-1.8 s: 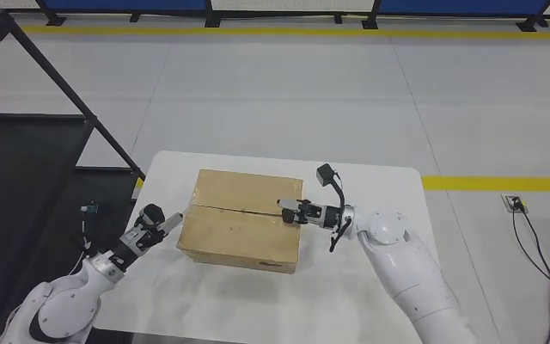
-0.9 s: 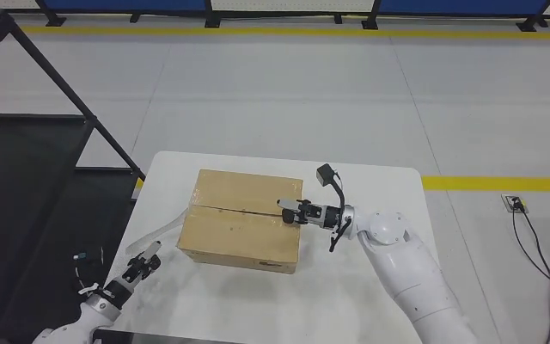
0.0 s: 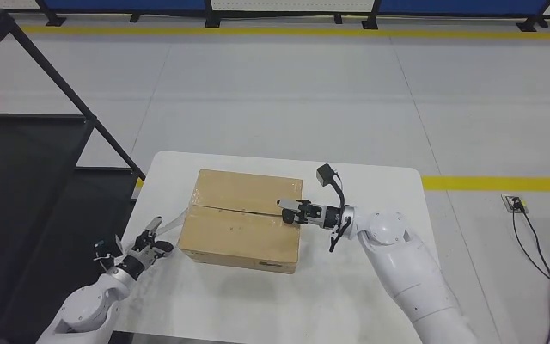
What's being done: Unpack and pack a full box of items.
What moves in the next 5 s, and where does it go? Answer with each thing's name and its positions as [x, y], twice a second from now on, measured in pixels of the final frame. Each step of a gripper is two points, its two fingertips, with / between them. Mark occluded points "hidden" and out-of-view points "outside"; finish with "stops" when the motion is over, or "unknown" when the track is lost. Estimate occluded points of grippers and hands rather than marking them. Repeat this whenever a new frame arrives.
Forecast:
clear tape strip: [156, 233] [149, 219] [140, 211] [131, 208] [136, 194] [187, 192] [224, 197] [232, 207] stops
robot's left gripper: [167, 245]/[158, 216] [165, 219]/[150, 191] [152, 208]/[138, 183] [140, 210]/[125, 187] [144, 196]/[128, 177] [168, 193]/[160, 176] [195, 198]/[197, 182] [184, 196]/[179, 179] [162, 207]/[152, 193] [155, 221]/[149, 207] [156, 223]/[151, 209]
robot's right gripper: [279, 201]/[285, 212] [279, 201]/[285, 212] [279, 201]/[285, 212] [279, 201]/[285, 212] [279, 201]/[285, 212] [279, 201]/[285, 212] [279, 201]/[285, 212] [279, 201]/[285, 212] [276, 201]/[291, 198] [274, 205]/[294, 192] [269, 206]/[298, 183]

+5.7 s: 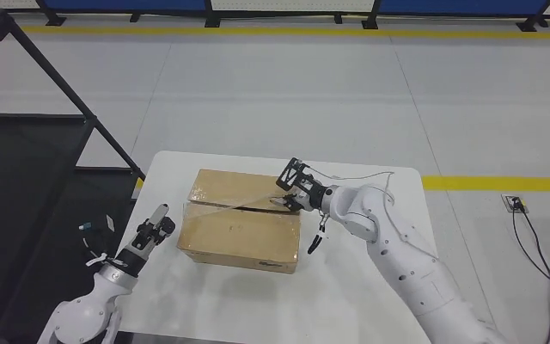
robot's left gripper: [167, 220]/[164, 205] [167, 215]/[165, 200] [170, 209]/[169, 193] [172, 204]/[170, 189] [181, 188]/[172, 167] [193, 186]/[190, 163] [189, 188]/[184, 167] [189, 193]/[178, 177] [197, 198]/[191, 183] stops
robot's right gripper: [270, 204]/[291, 171] [272, 190]/[272, 190] [269, 194]/[269, 193] [261, 194]/[261, 193] [257, 195]/[257, 195] [256, 200]/[257, 200] [259, 200]/[259, 199] [259, 201]/[259, 201] [262, 204]/[262, 204] [266, 209]/[267, 208] [272, 214]/[272, 213]

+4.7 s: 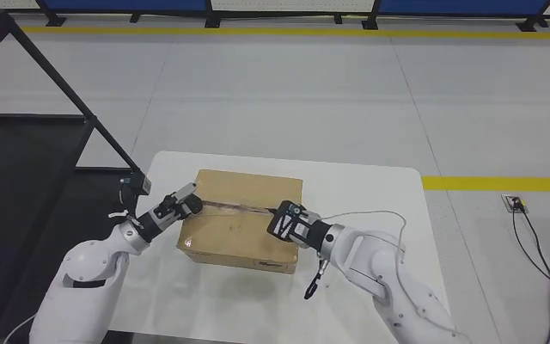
robot's left gripper: [198, 200]/[193, 184] [200, 197]/[193, 180] [199, 195]/[191, 178] [202, 194]/[196, 175] [205, 195]/[200, 177] [207, 197]/[203, 179] stops
robot's right gripper: [268, 212]/[269, 211] [272, 211]/[272, 211] [270, 201]/[270, 201] [273, 203]/[274, 203] [272, 210]/[279, 201] [266, 225]/[300, 180] [267, 222]/[305, 177] [248, 256]/[259, 208] [250, 232]/[250, 232] [261, 208]/[261, 208] [263, 208]/[263, 207]

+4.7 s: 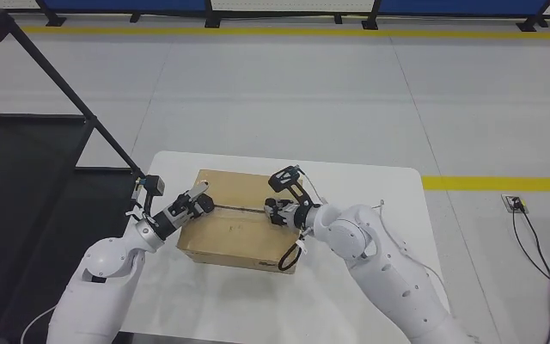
brown cardboard box: [242, 221] [242, 221] [242, 221] [242, 221] [245, 222] [250, 223] stops
clear tape strip: [238, 216] [238, 216] [238, 216] [238, 216] [241, 217] [246, 218] [248, 219] stops
robot's left gripper: [210, 200]/[205, 182] [204, 199]/[197, 182] [181, 205]/[169, 186] [173, 211]/[161, 193] [185, 218]/[174, 201] [191, 223]/[180, 208] [183, 220]/[168, 203] [180, 215]/[164, 198] [180, 212]/[164, 194] stops
robot's right gripper: [263, 208]/[264, 207] [262, 206]/[262, 206] [260, 205]/[261, 205] [250, 204]/[251, 204] [231, 207]/[232, 207] [211, 210]/[212, 210] [209, 215]/[209, 215] [217, 215]/[217, 215] [223, 217]/[223, 217] [235, 217]/[235, 217] [250, 215]/[250, 215]

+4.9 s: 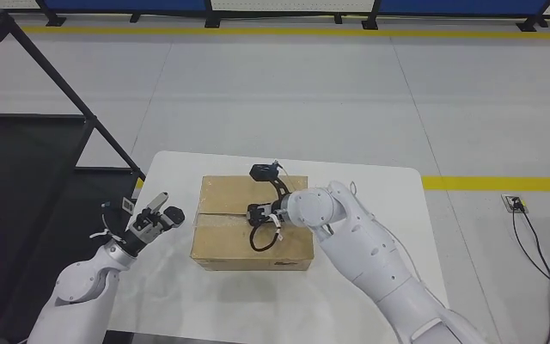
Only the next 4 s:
robot's left gripper: [181, 211]/[163, 193] [183, 211]/[167, 193] [183, 211]/[167, 192] [184, 210]/[168, 191] [183, 212]/[166, 193] [178, 214]/[160, 196] [170, 218]/[150, 201] [168, 220]/[148, 202] [171, 217]/[152, 199]
robot's right gripper: [246, 215]/[247, 215] [264, 214]/[264, 214] [285, 212]/[285, 212] [294, 203]/[295, 203] [277, 202]/[277, 202] [256, 205]/[256, 205] [232, 209]/[232, 209] [218, 201]/[218, 201] [261, 193]/[261, 193]

